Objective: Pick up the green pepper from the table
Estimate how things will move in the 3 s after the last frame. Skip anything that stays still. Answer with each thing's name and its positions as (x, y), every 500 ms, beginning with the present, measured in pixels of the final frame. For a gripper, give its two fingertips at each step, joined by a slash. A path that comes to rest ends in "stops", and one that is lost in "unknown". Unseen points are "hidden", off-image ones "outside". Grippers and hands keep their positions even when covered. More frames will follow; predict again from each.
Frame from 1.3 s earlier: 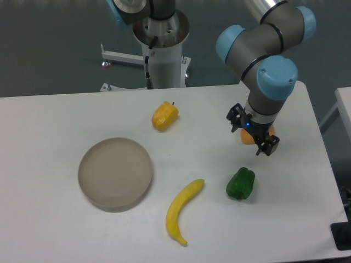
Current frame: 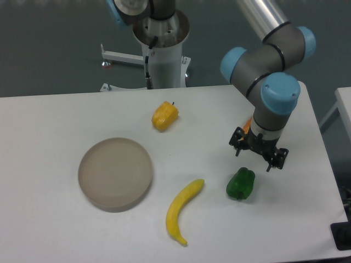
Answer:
green bell pepper: (241, 184) (241, 184) (241, 184) (241, 184) (239, 182) (237, 171) (238, 158)
gripper: (268, 169)/(239, 155) (267, 173)/(238, 161) (264, 180)/(236, 168) (257, 183)/(230, 171) (248, 185)/(231, 177) (242, 173)/(238, 172) (243, 158)/(239, 156)

